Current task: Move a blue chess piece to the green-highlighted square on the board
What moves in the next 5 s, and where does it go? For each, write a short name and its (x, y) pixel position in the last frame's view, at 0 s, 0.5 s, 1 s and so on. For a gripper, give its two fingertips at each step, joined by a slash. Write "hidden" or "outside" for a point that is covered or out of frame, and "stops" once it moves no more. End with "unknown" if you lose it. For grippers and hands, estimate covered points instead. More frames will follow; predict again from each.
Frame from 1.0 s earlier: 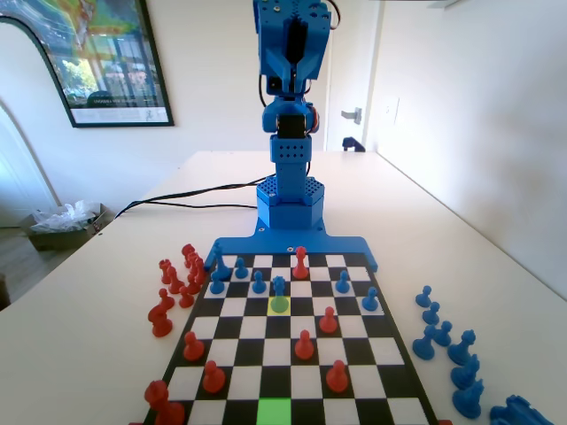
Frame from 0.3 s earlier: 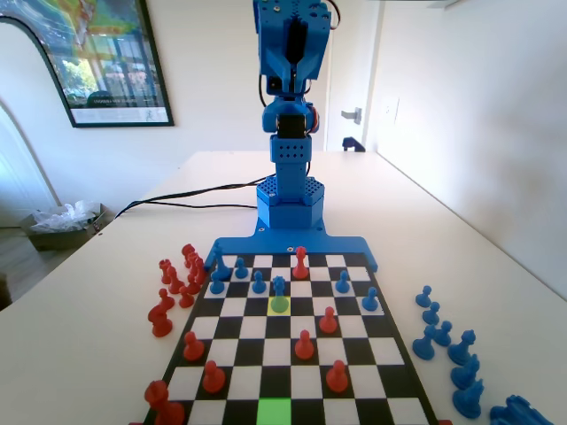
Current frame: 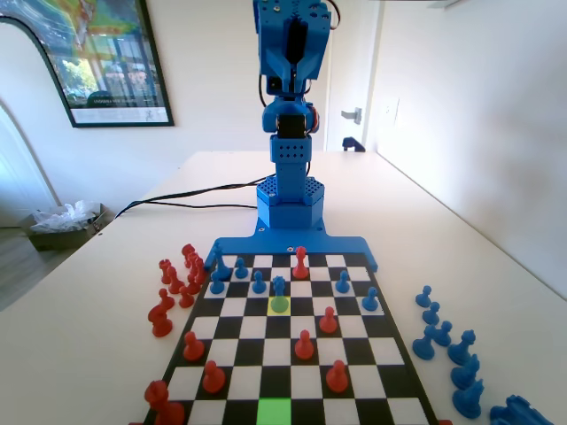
gripper: (285, 115)/(290, 116) (285, 115)/(291, 116) (287, 115)/(288, 115) (294, 102)/(294, 102) (275, 178)/(276, 178) (238, 277)/(245, 278) (268, 296)/(283, 296) (276, 304)/(291, 304) (275, 311)/(290, 310) (276, 315)/(285, 315) (275, 312)/(280, 311)

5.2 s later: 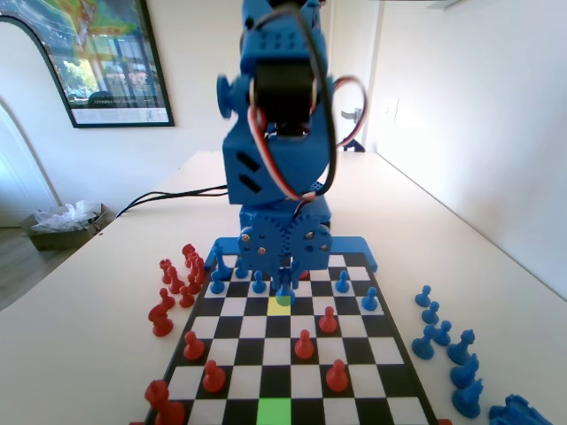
blue chess queen: (285, 289) (278, 330) (271, 371) (264, 412) (271, 411) stops
gripper: (279, 306)/(284, 306) (281, 347)/(287, 348) (279, 398)/(287, 399) outside outside outside outside (271, 352)/(279, 352) (293, 159)/(293, 159) (296, 113)/(296, 113) (289, 117)/(289, 117)

